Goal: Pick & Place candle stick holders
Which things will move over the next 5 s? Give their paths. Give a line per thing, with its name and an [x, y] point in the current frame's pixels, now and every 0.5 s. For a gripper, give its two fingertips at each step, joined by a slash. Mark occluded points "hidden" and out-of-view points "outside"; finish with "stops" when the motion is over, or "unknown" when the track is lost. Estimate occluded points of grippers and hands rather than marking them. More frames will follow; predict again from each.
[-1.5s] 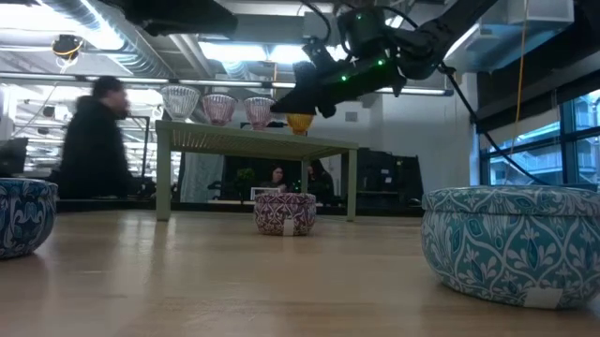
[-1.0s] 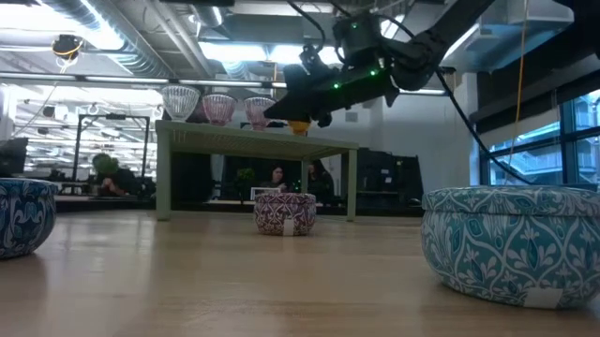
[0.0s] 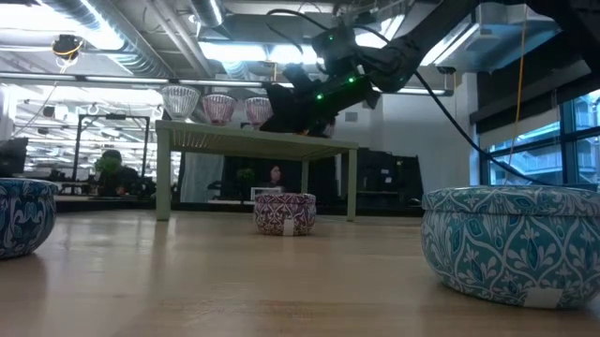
robot's left gripper: outside outside outside outside outside outside outside outside [239, 6]/outside [233, 53]/[227, 30] [167, 79]/[156, 48]
robot's right gripper: [261, 130]/[261, 130] [266, 132]/[266, 132] [258, 125]/[258, 125] [258, 119]/[258, 119] [260, 119]/[260, 119] [249, 105]/[249, 105] [310, 33]/[310, 33] [383, 46]/[382, 47] [378, 47]/[375, 52] [373, 33]/[360, 48] [371, 32]/[357, 47]

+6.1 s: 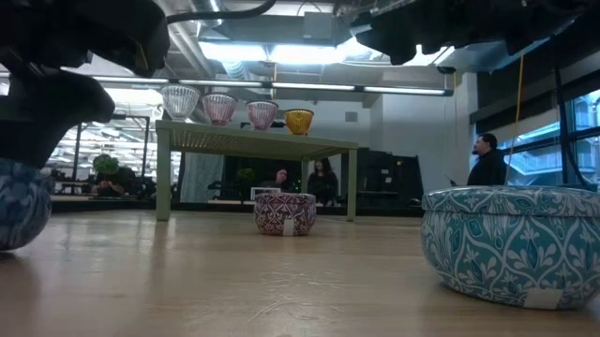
dark blue patterned tin: [7, 205] [7, 209] [7, 214] [7, 218] [4, 219] [1, 217] [2, 207] [36, 179] [115, 131] [194, 83] [206, 77]
robot's left gripper: [14, 195]/outside [7, 194]/outside [29, 193]/outside [26, 193]/outside [15, 190]/outside outside outside [105, 187]/[37, 185] [189, 86]/[162, 84] [210, 77]/[203, 77] [217, 83]/[206, 85]

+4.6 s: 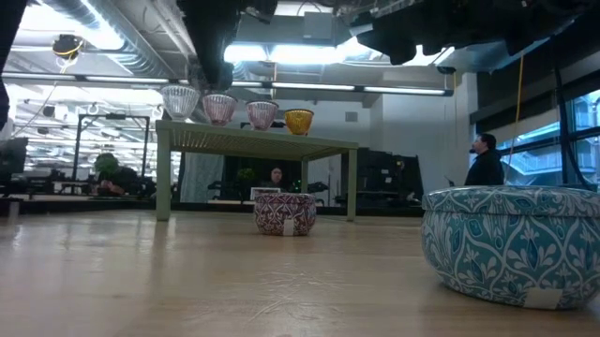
dark blue patterned tin: [210, 73] [204, 79] [192, 74] [184, 74] [182, 104] [186, 108] stops
robot's left gripper: [212, 81]/[207, 82] [215, 86]/[203, 89] [202, 76]/[187, 77] [199, 86]/[185, 86] [194, 110]/[184, 111] [196, 115]/[187, 115] [196, 115]/[187, 116] [198, 114]/[187, 115] [212, 76]/[205, 73] [187, 40]/[172, 12] [135, 28]/outside

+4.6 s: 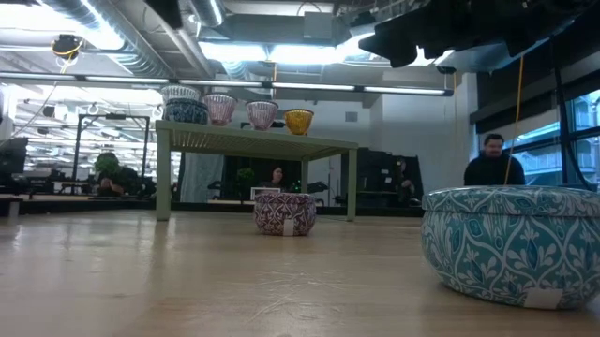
robot's left gripper: [179, 30]/outside [124, 39]/[93, 6] [117, 63]/[82, 43] [116, 63]/[84, 42] [117, 63]/[85, 43] [120, 62]/[90, 43] outside outside outside outside outside
robot's right gripper: [374, 32]/[358, 44] [375, 34]/[352, 50] [329, 83]/[310, 100] [291, 159]/[279, 169] [289, 191]/[279, 195] [293, 188]/[279, 195] [281, 174]/[269, 182] [280, 169]/[267, 177] [282, 162]/[265, 172] [279, 156]/[263, 167] [280, 157]/[263, 168]

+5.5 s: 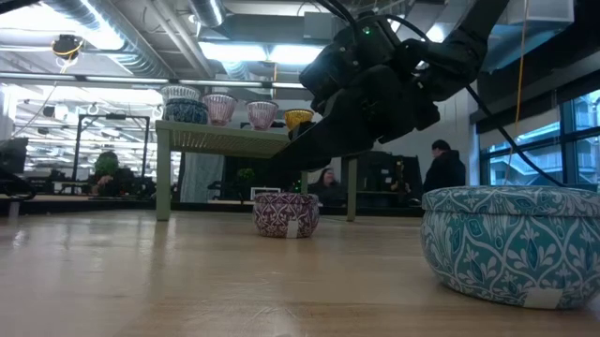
coral red patterned tin: hidden hidden hidden [59, 126] [173, 104] [240, 96] [237, 108] [238, 116] [235, 118] stops
robot's left gripper: outside outside outside [61, 161]/[12, 129] [246, 95]/[241, 77] [238, 106]/[231, 102] [237, 112]/[235, 110] [237, 124]/[236, 122] [234, 126]/[232, 127] [236, 123]/[232, 125] [234, 119]/[227, 124]
robot's right gripper: [280, 157]/[263, 168] [280, 155]/[264, 168] [324, 104]/[300, 125] [411, 53]/[382, 72] [428, 57]/[397, 76] stops

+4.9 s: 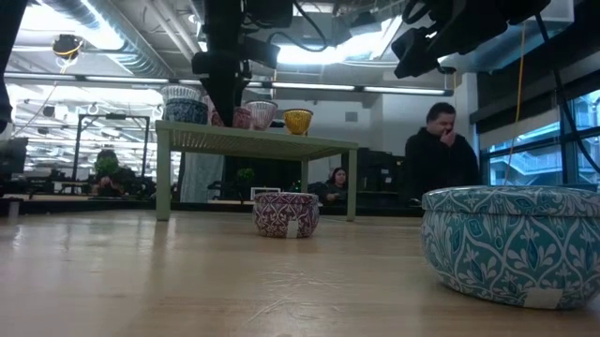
robot's left gripper: [234, 119]/[226, 124] [234, 118]/[228, 124] [237, 115]/[228, 122] [238, 112]/[228, 121] [238, 112]/[228, 121] [238, 112]/[227, 121] [239, 112]/[227, 121] stops
robot's right gripper: [427, 57]/[397, 76] [427, 57]/[397, 76] [427, 57]/[397, 75] [424, 55]/[394, 73] [341, 55]/[321, 64] [300, 73]/[302, 75] [272, 92]/[272, 92] [250, 98]/[250, 98] [246, 106]/[246, 106] [244, 93]/[244, 93] [243, 105]/[243, 105]

